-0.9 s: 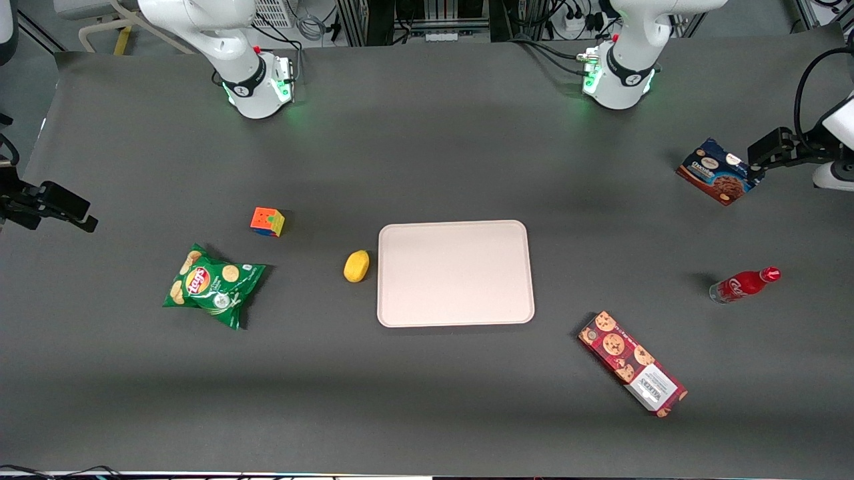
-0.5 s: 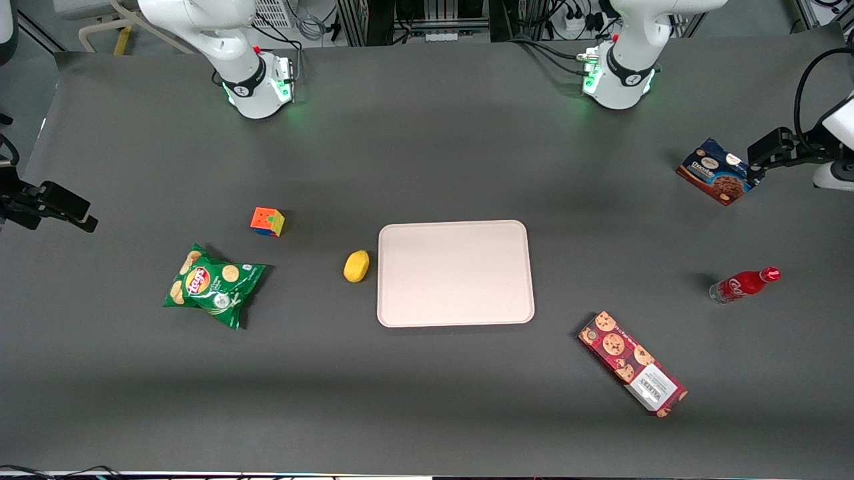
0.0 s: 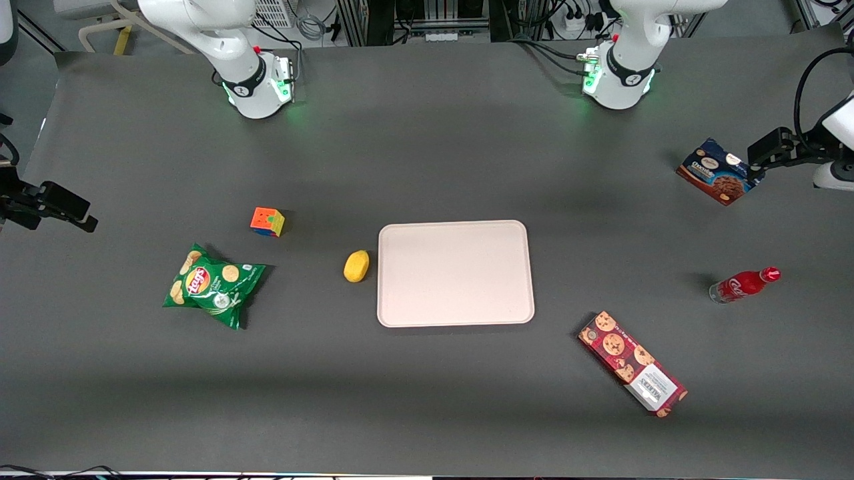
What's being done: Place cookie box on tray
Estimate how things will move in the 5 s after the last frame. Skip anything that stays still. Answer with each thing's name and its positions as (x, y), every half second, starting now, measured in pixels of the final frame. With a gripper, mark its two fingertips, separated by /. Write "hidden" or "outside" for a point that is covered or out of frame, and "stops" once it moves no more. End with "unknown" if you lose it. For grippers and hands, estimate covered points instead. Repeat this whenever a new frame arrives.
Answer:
blue cookie box: (721, 171) (721, 171) (721, 171) (721, 171) (721, 171) (721, 171) (721, 171) (723, 171) (762, 158) (746, 129) (592, 187)
right gripper: (749, 173)/(749, 151) (767, 149)/(770, 124) outside (815, 131)/(806, 124) (757, 160)/(748, 155) (745, 172)/(736, 165) (732, 180)/(722, 172) (738, 175)/(731, 168) (773, 166)/(766, 159) (749, 132)/(745, 120) (599, 190)/(586, 185)

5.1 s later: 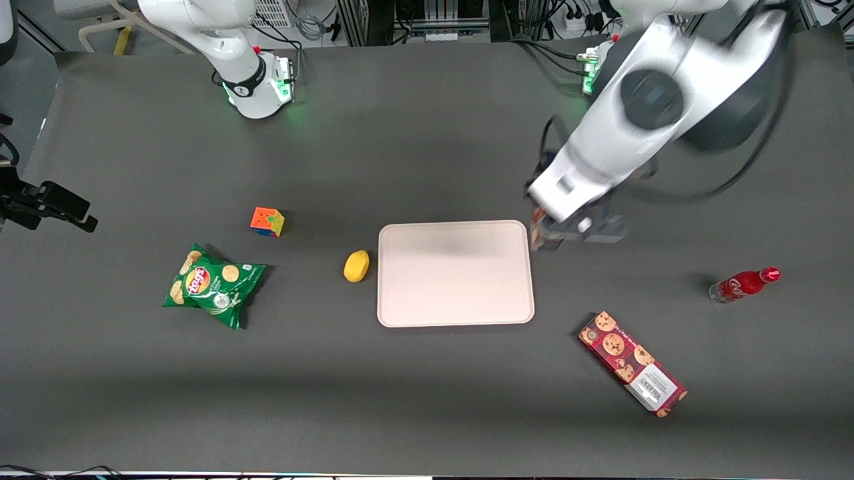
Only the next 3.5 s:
blue cookie box: (547, 205) (523, 245) (519, 256) stops
right gripper: (555, 208)/(539, 205) (531, 248)/(517, 248) (527, 257)/(511, 257) (529, 259)/(505, 260) (580, 243)/(560, 236) (712, 186)/(708, 166) (764, 160)/(766, 136) (744, 168)/(744, 143)

